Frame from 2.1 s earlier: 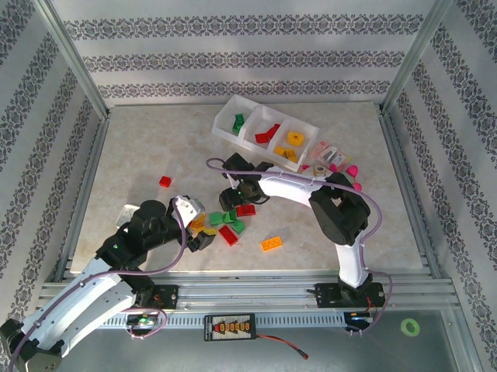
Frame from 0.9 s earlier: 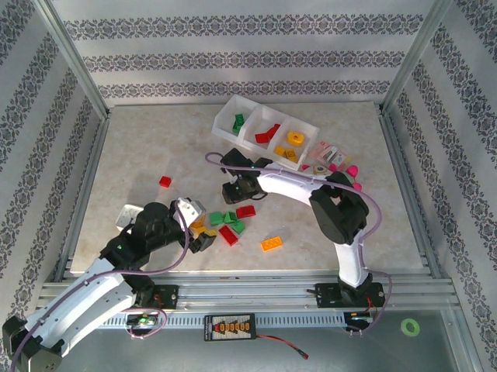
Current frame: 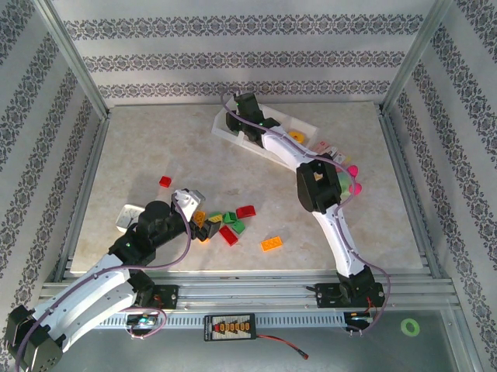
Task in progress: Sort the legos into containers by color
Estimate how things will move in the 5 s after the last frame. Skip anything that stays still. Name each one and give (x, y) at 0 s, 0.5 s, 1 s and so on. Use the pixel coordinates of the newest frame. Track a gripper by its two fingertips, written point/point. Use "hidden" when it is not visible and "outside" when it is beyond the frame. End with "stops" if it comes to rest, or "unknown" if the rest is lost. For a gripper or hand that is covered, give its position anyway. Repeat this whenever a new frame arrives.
long red brick: (245, 212) (245, 212) (245, 212) (245, 212) (246, 212) (247, 211) (248, 211) (263, 204) (261, 207) hidden hidden
robot's right gripper: (232, 117)/(238, 117) (228, 117)/(242, 117) (239, 138)/(258, 135) (238, 195)/(260, 188) (240, 205)/(259, 197) (244, 206)/(263, 197) (243, 210)/(258, 201) (250, 205)/(269, 197) (255, 212)/(265, 206) (253, 193)/(259, 190) (257, 130)/(263, 130)

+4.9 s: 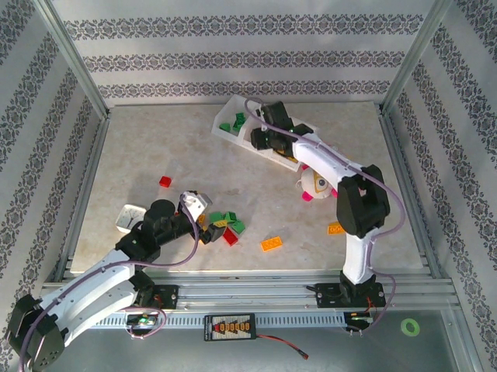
small square red brick: (165, 181) (165, 181) (165, 181) (165, 181) (165, 181) (167, 181) hidden hidden hidden (262, 142) hidden
robot's left gripper: (208, 198)/(226, 221) (205, 196)/(225, 217) (186, 183)/(214, 191) (158, 176)/(182, 173) (158, 178)/(177, 179) (165, 181)/(172, 182) (186, 166)/(192, 168) (236, 138)/(242, 140) (259, 128)/(265, 130) (254, 127)/(271, 133) (266, 134)/(286, 152)
robot's right gripper: (256, 139)/(262, 138) (256, 126)/(264, 125) (250, 127)/(272, 123) (223, 161)/(245, 149) (221, 168)/(243, 156) (221, 170)/(242, 158) (229, 174)/(251, 162) (257, 170)/(281, 161) (278, 171)/(304, 166) (295, 168)/(321, 167) (334, 190)/(355, 208)

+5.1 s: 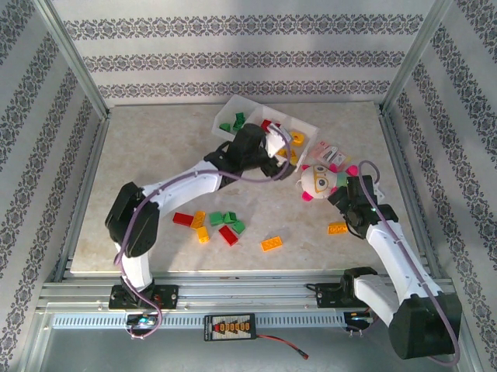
long yellow-orange brick: (338, 228) (337, 224) (335, 221) (334, 218) (318, 184) (302, 149) (295, 146) stops
robot's left gripper: (275, 142)/(292, 164) (288, 183)/(296, 210) (289, 186)/(296, 213) (282, 191)/(290, 218) (257, 195)/(271, 220) (246, 192)/(264, 213) (234, 186)/(257, 202) (194, 208)/(222, 209) (188, 231)/(211, 229) (195, 236)/(208, 234) (199, 235)/(207, 234)
robot's right gripper: (338, 198)/(356, 217) (333, 217)/(344, 234) (334, 223)/(339, 230) (332, 209)/(335, 213) (313, 158)/(318, 160) (297, 135)/(301, 136) (292, 131)/(307, 135) (275, 149)/(296, 148) (257, 177)/(276, 167) stops

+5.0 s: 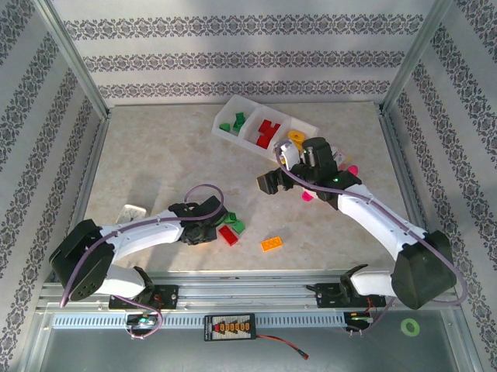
square green brick: (238, 226) (238, 226) (238, 226) (238, 226) (238, 226) (238, 226) (238, 226) (238, 226) (240, 225) (246, 224) (250, 226)
robot's left gripper: (199, 235)/(207, 234) (217, 192)/(225, 191) (264, 148)/(271, 148) (289, 135)/(296, 136) (282, 136)/(302, 141) (242, 143)/(267, 148) (180, 166)/(207, 162) (163, 189)/(191, 185) (161, 193)/(189, 190) (161, 195)/(189, 194) (168, 191)/(194, 197)
robot's right gripper: (258, 178)/(277, 165) (272, 175)/(294, 160) (292, 173)/(318, 161) (297, 173)/(324, 163) (295, 176)/(321, 166) (268, 197)/(290, 182) (242, 216)/(255, 196) (230, 218)/(237, 200) (229, 216)/(234, 201) (234, 215)/(238, 205) (235, 193)/(239, 188)

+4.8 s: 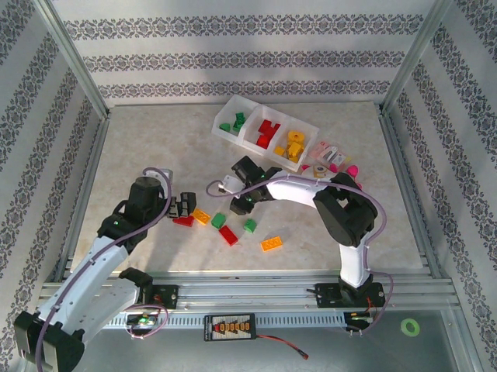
robot's left gripper: (163, 194)/(191, 196) (175, 184)/(200, 193) (179, 183)/(203, 194) (178, 183)/(203, 195) (179, 183)/(204, 195) (187, 185)/(209, 202) (197, 198)/(213, 221) (200, 203)/(214, 227) (201, 203)/(214, 228) (200, 197)/(215, 220) (199, 191)/(216, 212)
robot's right gripper: (235, 208)/(238, 202) (236, 161)/(242, 158) (236, 118)/(241, 116) (239, 109)/(245, 109) (235, 109)/(249, 109) (237, 136)/(256, 129) (239, 212)/(255, 199) (240, 231)/(254, 218) (247, 227)/(254, 222) (243, 190)/(250, 187) (234, 124)/(242, 123)

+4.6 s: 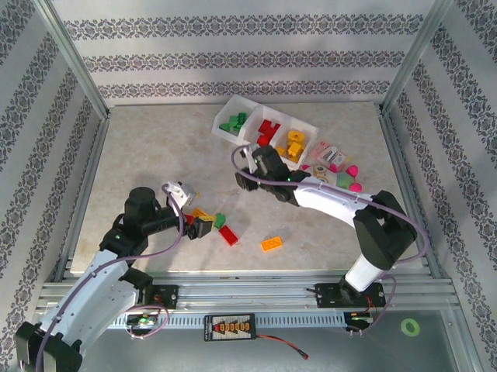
long red brick: (183, 219) (183, 219) (183, 219) (183, 219) (183, 219) (183, 219) (183, 219) (183, 219) (186, 218) (184, 221) (201, 177)
robot's left gripper: (200, 195)/(216, 217) (199, 191)/(216, 212) (199, 191)/(216, 211) (200, 191)/(217, 212) (199, 191)/(217, 212) (173, 197)/(198, 197) (162, 224)/(180, 207) (168, 229)/(180, 213) (177, 224)/(185, 213) (179, 222)/(183, 217) (191, 176)/(196, 172)
robot's right gripper: (240, 175)/(247, 172) (235, 119)/(243, 118) (242, 101)/(249, 101) (237, 102)/(251, 103) (241, 117)/(262, 116) (248, 163)/(271, 154) (249, 176)/(271, 164) (250, 178)/(273, 167) (253, 179)/(275, 167) (253, 179)/(276, 167) (260, 173)/(284, 162)

